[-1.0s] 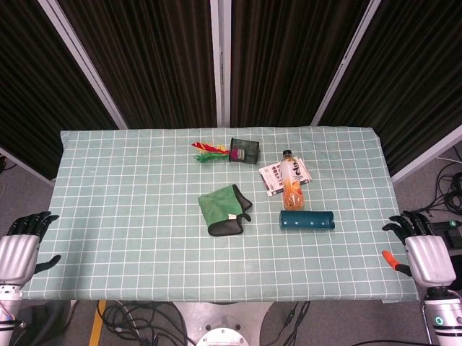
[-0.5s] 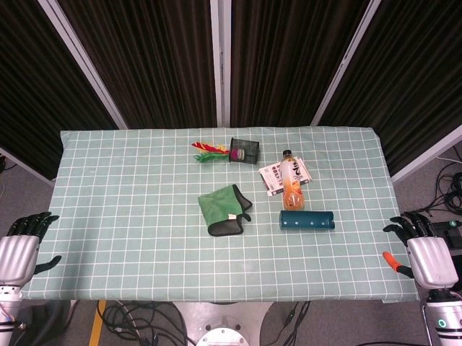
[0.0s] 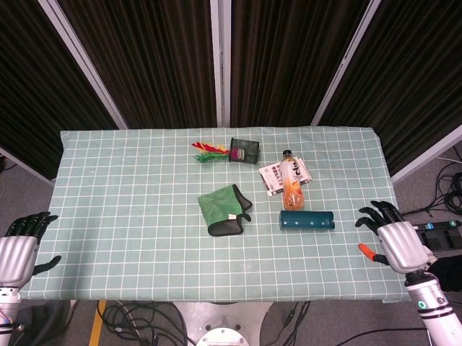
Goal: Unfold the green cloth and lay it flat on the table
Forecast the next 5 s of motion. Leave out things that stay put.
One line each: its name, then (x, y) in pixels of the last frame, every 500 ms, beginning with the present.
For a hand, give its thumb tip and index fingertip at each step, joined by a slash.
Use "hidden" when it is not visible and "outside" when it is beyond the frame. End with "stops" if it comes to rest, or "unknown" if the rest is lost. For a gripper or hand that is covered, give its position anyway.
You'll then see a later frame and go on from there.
green cloth: (224, 210) (224, 210) (224, 210) (224, 210) (224, 210) (223, 209) (222, 208) (222, 207) (224, 203) (222, 197) (204, 201)
left robot hand: (61, 257)/(58, 216) (61, 257)/(58, 216) (61, 257)/(58, 216) (61, 257)/(58, 216) (61, 257)/(57, 217) (64, 255)/(60, 215) (83, 244)/(80, 204) (106, 233)/(104, 194) (144, 217)/(142, 183) (165, 214)/(165, 181) (177, 217)/(173, 190)
right robot hand: (359, 245)/(356, 226) (292, 230)/(286, 215) (249, 223)/(241, 210) (234, 222)/(226, 209) (230, 217)/(224, 207) (227, 208)/(224, 202) (220, 200)/(217, 195) (216, 191)/(213, 187) (213, 180)/(208, 174) (205, 170)/(198, 159) (184, 181)/(177, 171)

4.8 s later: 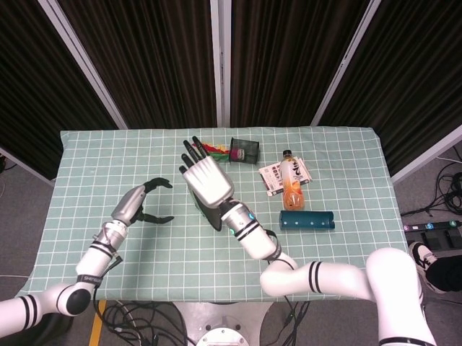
green cloth: (208, 199) (198, 205) (197, 205) (198, 206) (202, 205) (206, 203) (207, 195) (198, 178) (199, 196) (206, 218) (209, 225)
left robot hand: (173, 217)/(172, 187) (182, 217)/(176, 193) (187, 222)/(182, 196) (184, 225)/(184, 204) (178, 225)/(180, 214) (171, 214)/(172, 207) (162, 191)/(163, 184) (160, 178)/(157, 173) (160, 211)/(157, 206) (165, 244)/(164, 235) (169, 254)/(171, 242)
right robot hand: (188, 178)/(180, 169) (179, 185)/(172, 174) (180, 184)/(172, 172) (190, 183)/(183, 172) (210, 188)/(206, 179) (225, 190)/(222, 183) (233, 179)/(230, 172) (232, 177)/(229, 171) (237, 214)/(232, 207) (245, 242)/(240, 235) (250, 251)/(245, 244)

